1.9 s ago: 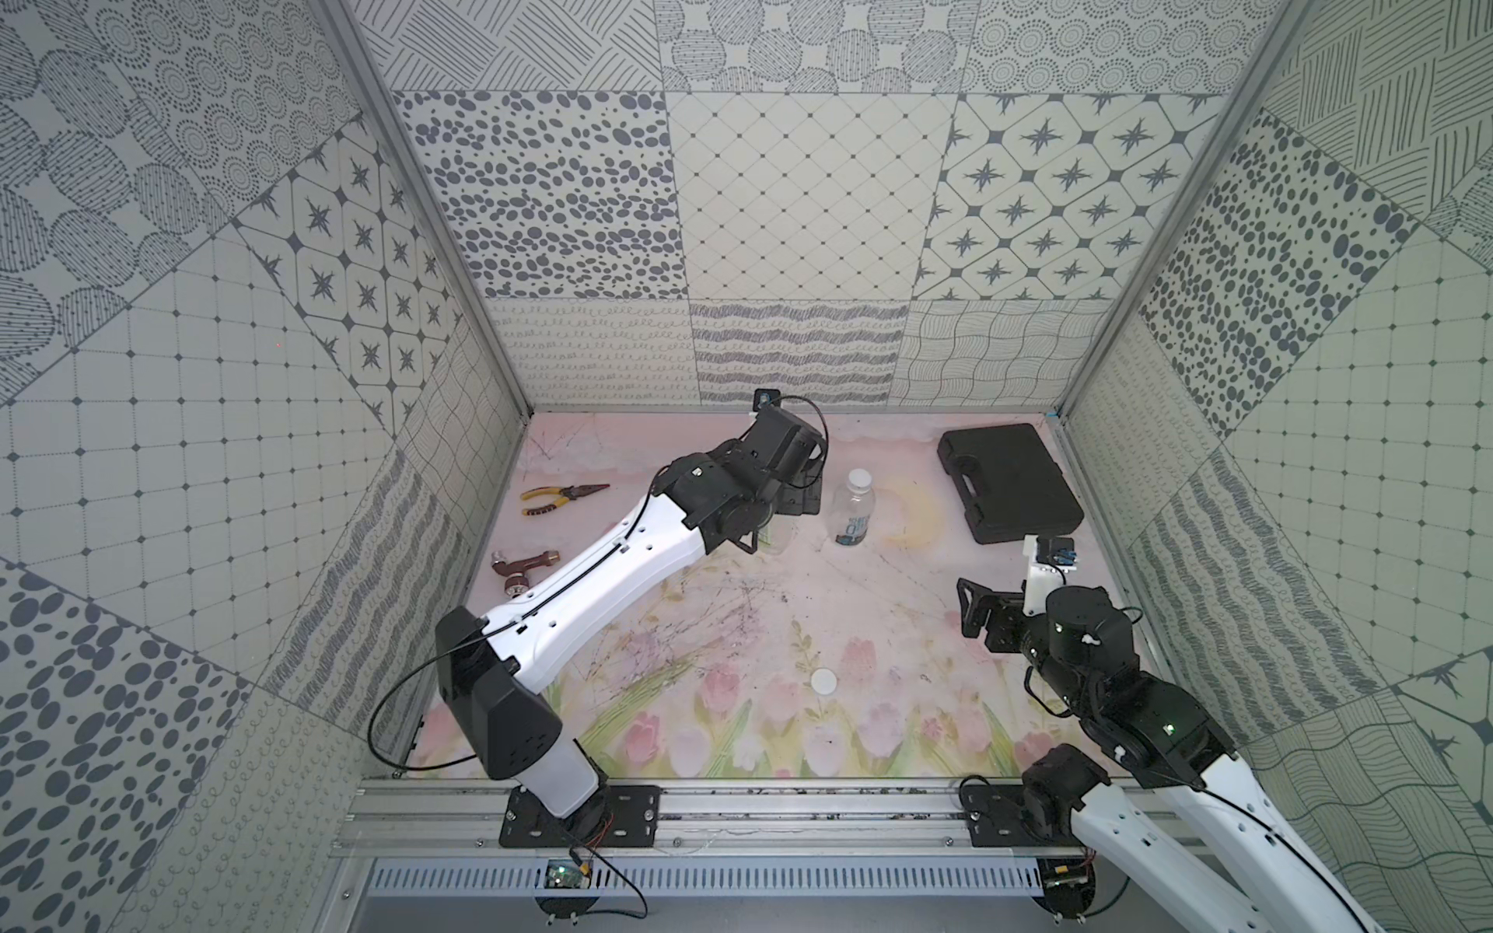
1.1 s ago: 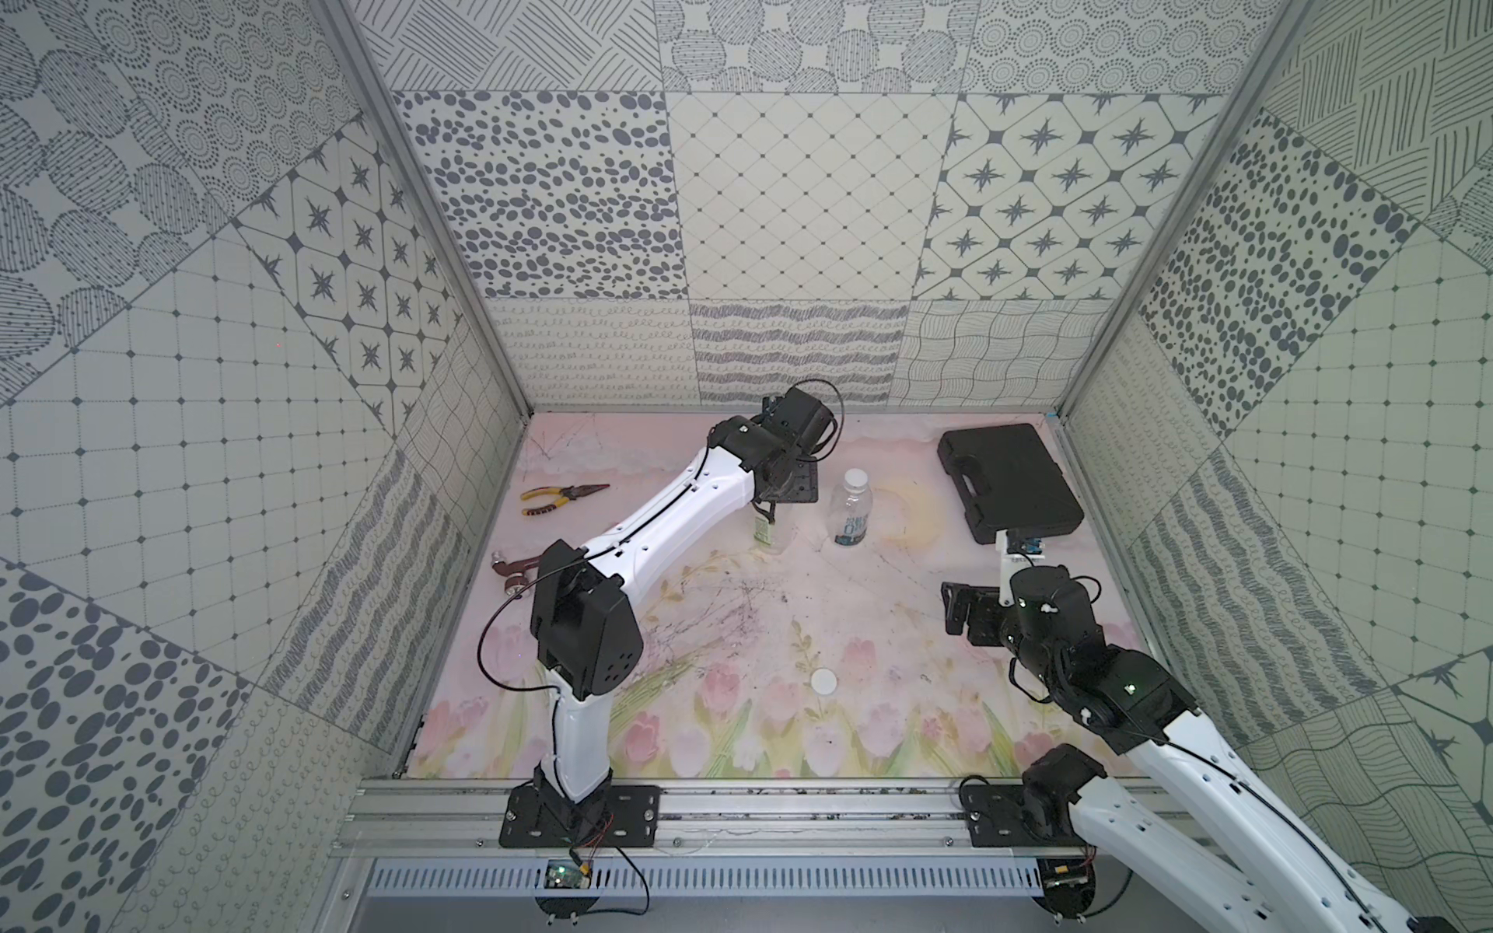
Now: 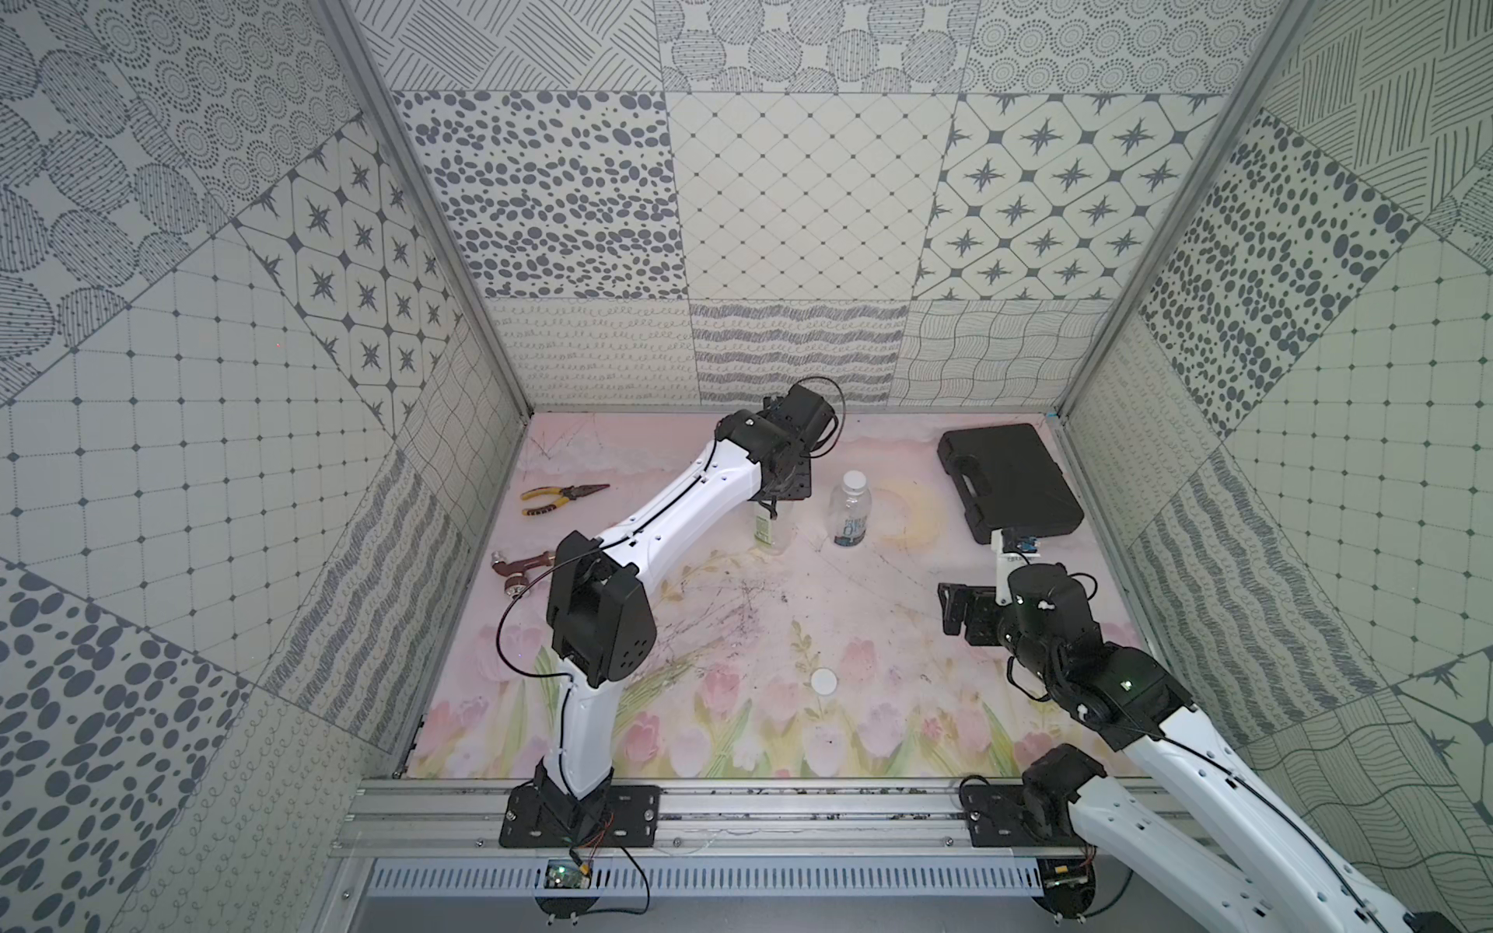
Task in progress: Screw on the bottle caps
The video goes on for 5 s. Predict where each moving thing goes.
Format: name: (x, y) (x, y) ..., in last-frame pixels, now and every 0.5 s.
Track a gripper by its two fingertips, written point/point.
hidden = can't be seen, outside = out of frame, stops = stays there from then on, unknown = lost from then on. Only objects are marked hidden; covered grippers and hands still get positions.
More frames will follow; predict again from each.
clear bottle with green label: (772, 508) (777, 538) (785, 581) (791, 613) stops
robot's left gripper: (765, 485)/(790, 485) (770, 507)/(795, 510) (775, 557)/(801, 564) (779, 589)/(805, 599) (770, 585)/(817, 602) (750, 589)/(811, 614) (722, 616)/(776, 647) (705, 616)/(760, 643) (700, 614)/(754, 639) (684, 607)/(738, 629) (675, 606)/(731, 629)
robot's right gripper: (941, 587)/(1001, 588) (922, 597)/(977, 595) (906, 604)/(959, 599) (901, 603)/(954, 596) (901, 605)/(954, 598) (898, 587)/(950, 583) (888, 588)/(937, 584) (838, 687)/(877, 656) (815, 683)/(851, 652) (812, 687)/(842, 658) (811, 692)/(838, 664)

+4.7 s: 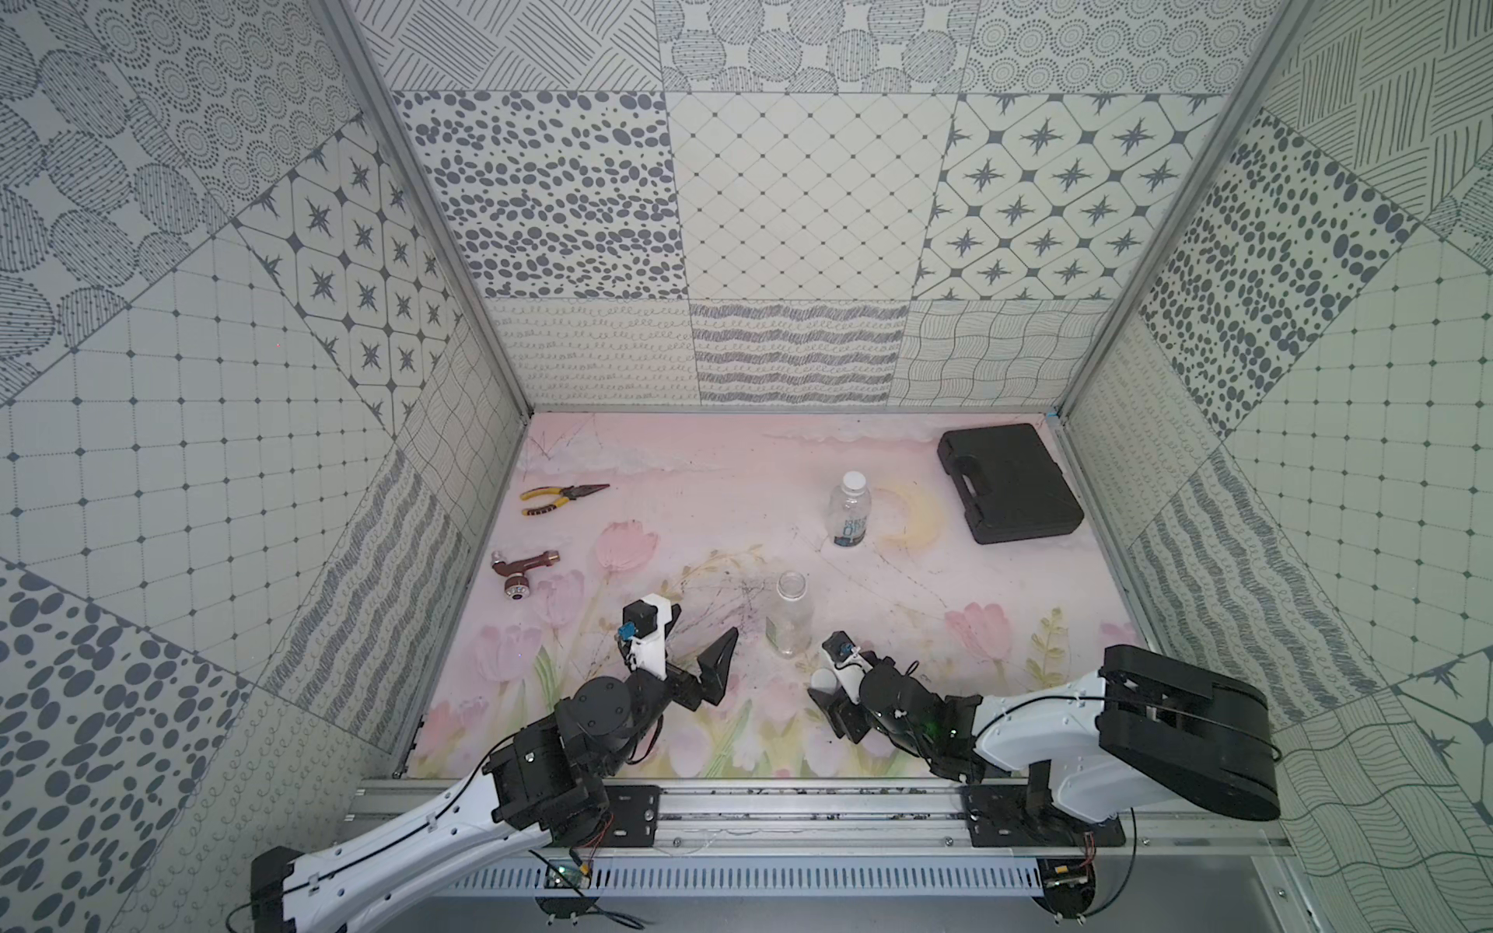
robot's left gripper: (679, 607)/(734, 629) (674, 606)/(730, 628) (674, 606)/(730, 628) (688, 607)/(745, 630) (705, 609)/(759, 639) (711, 611)/(763, 643) (710, 610)/(762, 643) (709, 611)/(761, 643) (714, 614)/(765, 650) (736, 610)/(782, 649) (762, 596)/(805, 635)
robot's right gripper: (810, 693)/(838, 663) (811, 690)/(836, 664) (814, 686)/(835, 664) (822, 676)/(844, 657) (817, 685)/(844, 661) (810, 681)/(838, 657) (804, 688)/(835, 659) (802, 680)/(825, 658) (816, 678)/(835, 662) (825, 673)/(845, 658) (833, 672)/(852, 657)

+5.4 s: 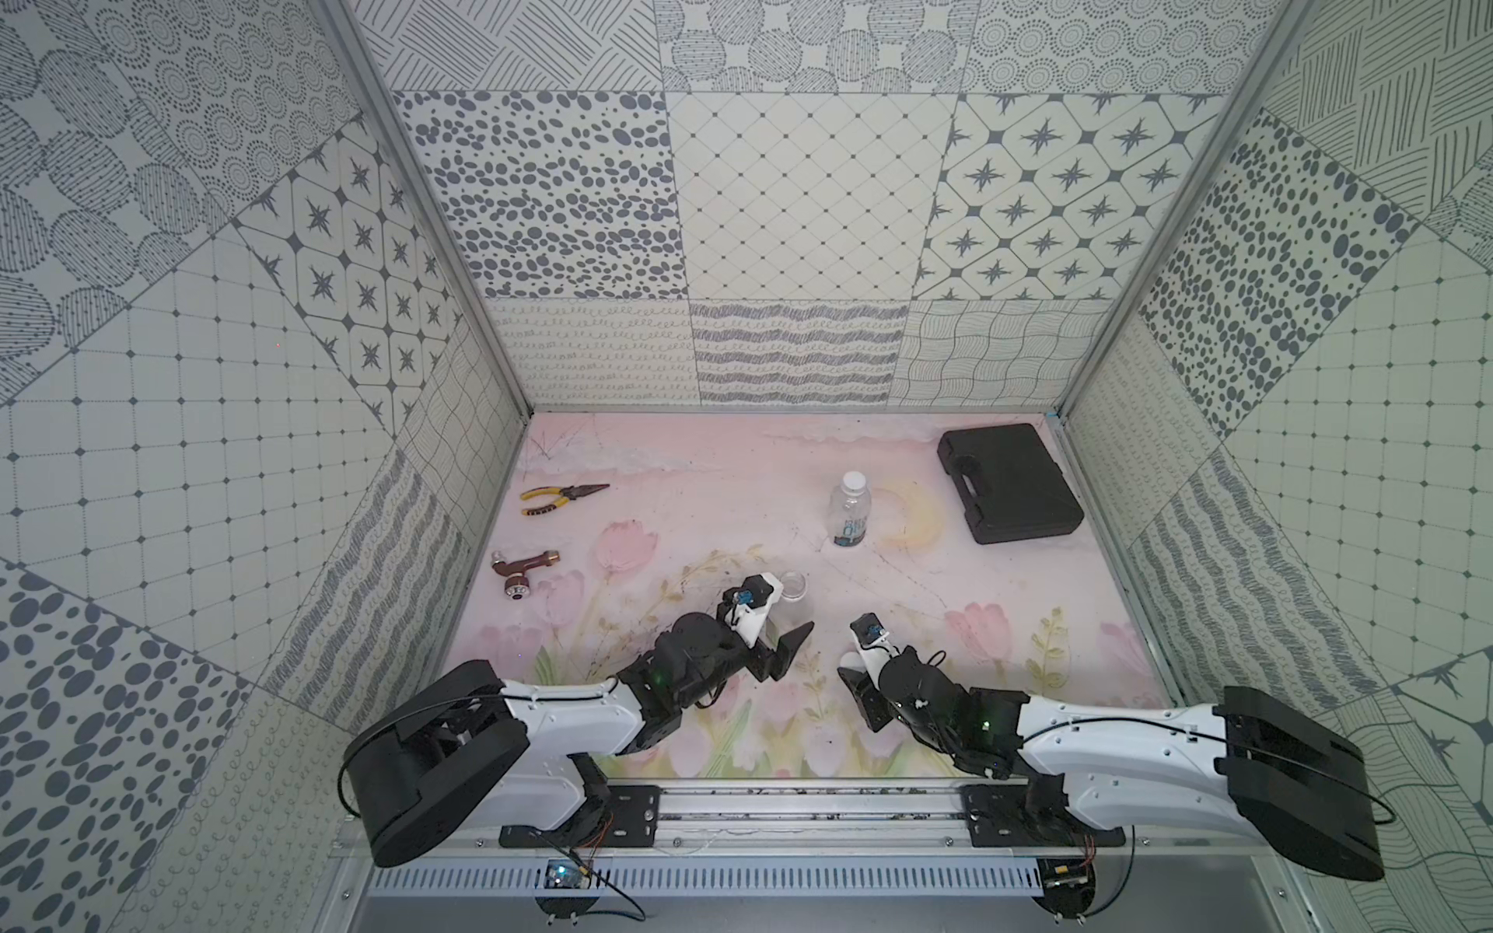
clear bottle with green label: (788, 613) (794, 617) (814, 620) (828, 628) (840, 637) stops
white bottle cap: (851, 665) (861, 653) (865, 619) (865, 609) stops
robot's left gripper: (776, 591)/(811, 625) (790, 593)/(817, 622) (814, 594)/(838, 624) (845, 609)/(866, 643) (852, 617)/(872, 653) stops
robot's right gripper: (841, 670)/(861, 655) (852, 662)/(872, 647) (853, 629)/(875, 614) (850, 605)/(873, 589) (848, 612)/(871, 596) (851, 613)/(873, 599) stops

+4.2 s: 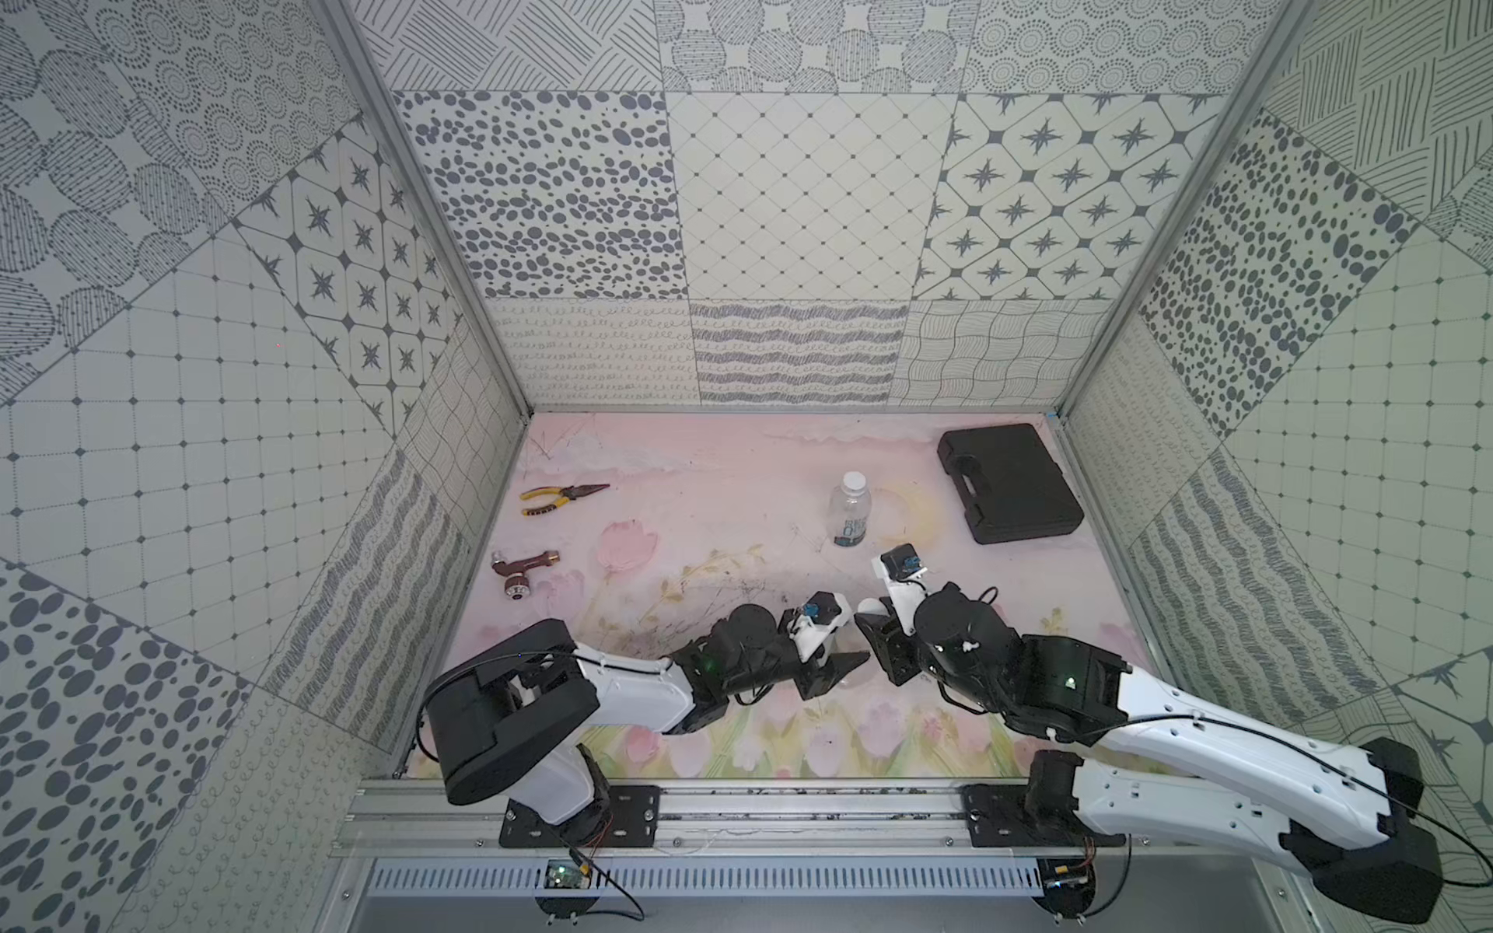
white bottle cap: (868, 609) (869, 609) (868, 606) (865, 601) (865, 601) (868, 600) (873, 602) (873, 606) (877, 623) (880, 639) (881, 642)
robot's left gripper: (850, 624)/(867, 655) (850, 623)/(866, 654) (849, 622)/(866, 653) (848, 620)/(866, 651) (848, 620)/(865, 651) (847, 618)/(867, 653) (851, 620)/(870, 653) (851, 622)/(869, 654) (858, 637)/(872, 671) (862, 649)/(872, 684) (863, 652)/(873, 688)
robot's right gripper: (856, 619)/(879, 605) (857, 615)/(881, 603) (857, 611)/(881, 599) (854, 607)/(878, 595) (855, 612)/(881, 598) (853, 613)/(878, 601) (853, 621)/(885, 605) (870, 634)/(913, 604) (888, 640)/(907, 589) (901, 667)/(902, 615) (891, 662)/(887, 617)

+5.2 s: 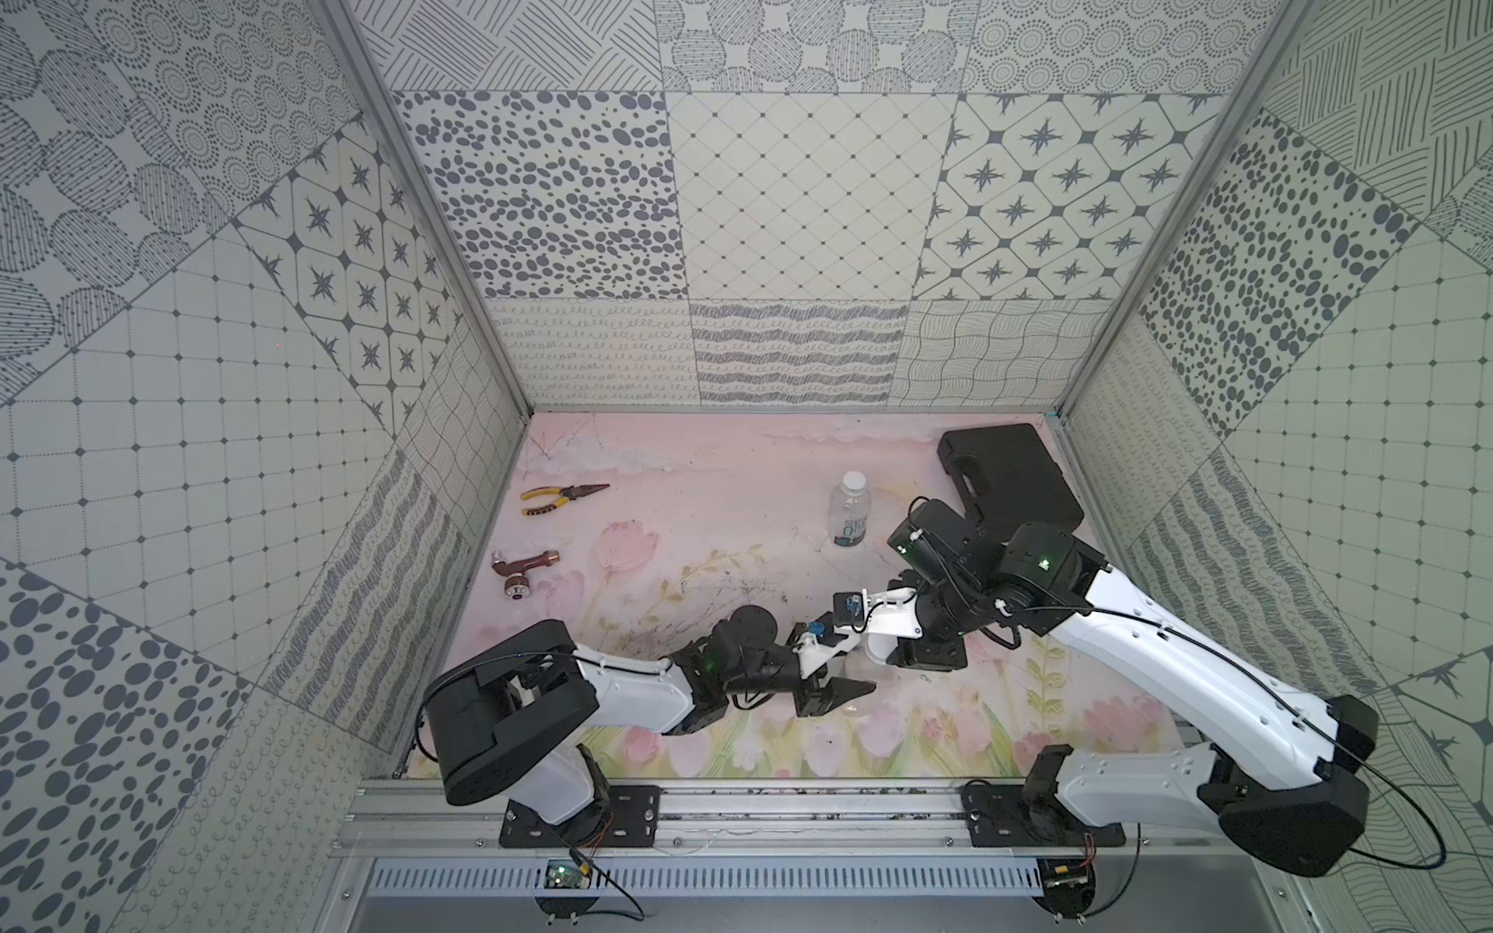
robot's left gripper: (863, 652)/(873, 688) (863, 652)/(873, 688) (863, 652)/(873, 688) (861, 651)/(871, 687) (858, 646)/(870, 681) (857, 645)/(869, 679) (857, 644)/(869, 678) (852, 636)/(866, 669) stops
robot's right gripper: (891, 663)/(886, 621) (885, 663)/(881, 626) (883, 662)/(879, 630) (882, 663)/(878, 630) (881, 667)/(877, 633) (879, 654)/(877, 621) (876, 657)/(875, 622) (869, 646)/(873, 616) (857, 629)/(871, 604) (855, 634)/(876, 605) (868, 647)/(889, 601)

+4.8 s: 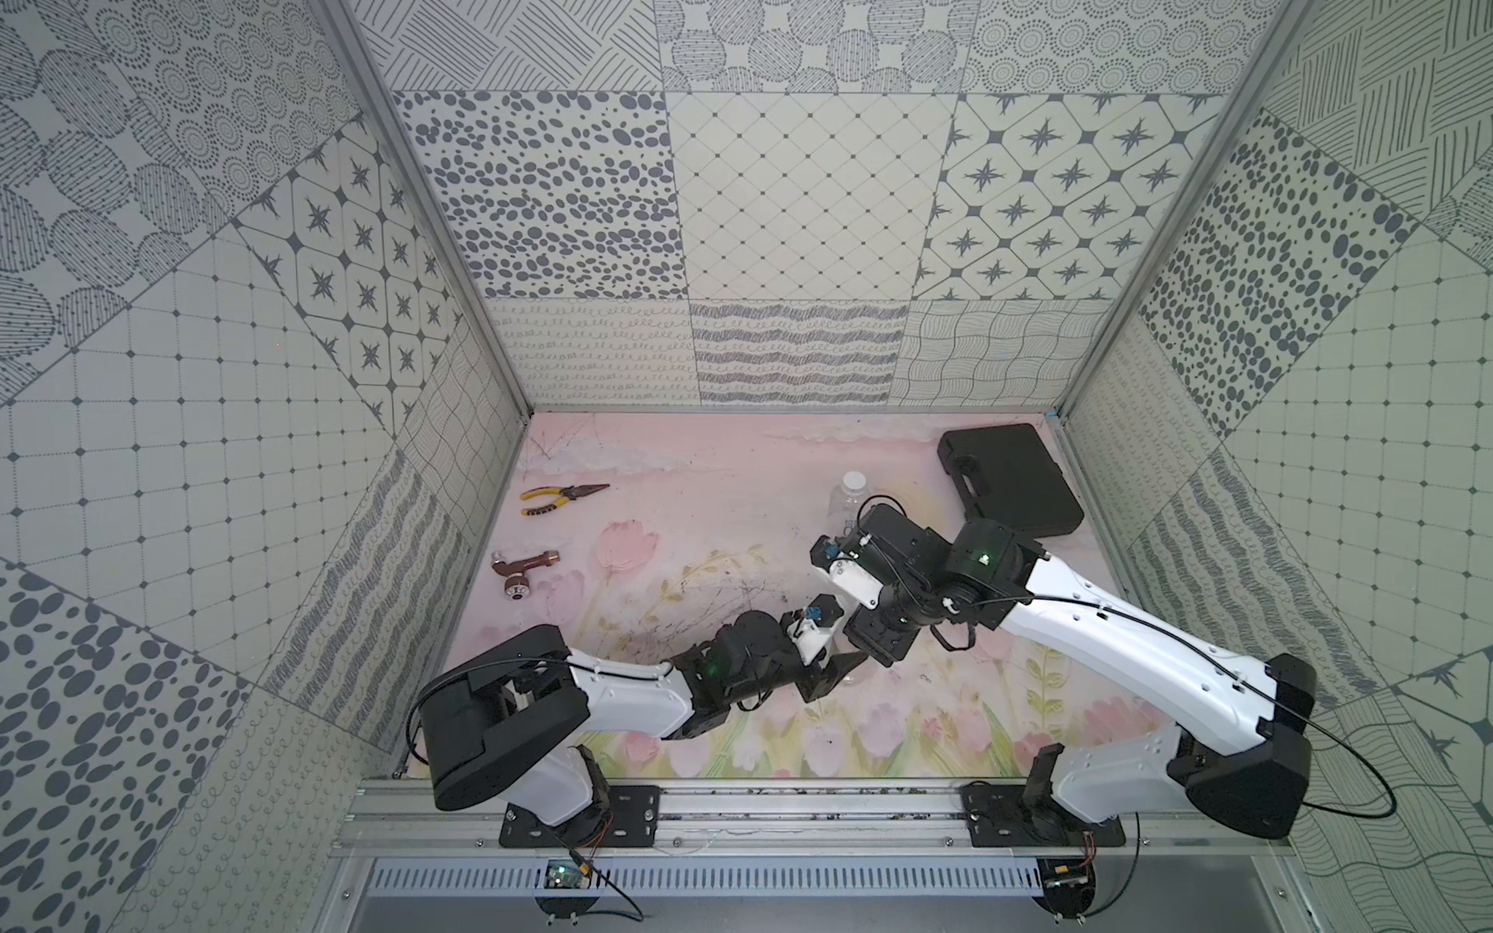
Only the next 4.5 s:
clear bottle with green label: (844, 641) (851, 660) (858, 683) (860, 683) (861, 683) (854, 667) (848, 656) (854, 664) (866, 679) (877, 694)
white bottle cap: hidden (880, 637) (887, 660) (887, 660) (886, 659) (874, 638) (868, 629) (877, 644) (892, 663) (907, 682)
robot's left gripper: (847, 624)/(866, 654) (860, 648)/(873, 682) (872, 672)/(879, 708) (874, 675)/(881, 712) (874, 673)/(881, 710) (861, 652)/(873, 688) (847, 635)/(864, 667) (865, 650)/(878, 687) (889, 678)/(897, 718) (891, 682)/(899, 721)
robot's right gripper: (852, 644)/(877, 604) (890, 668)/(895, 615) (899, 688)/(891, 637) (895, 688)/(887, 644) (894, 684)/(889, 652) (878, 666)/(881, 636) (861, 648)/(871, 621) (901, 670)/(905, 619) (921, 698)/(912, 650) (920, 709)/(910, 665)

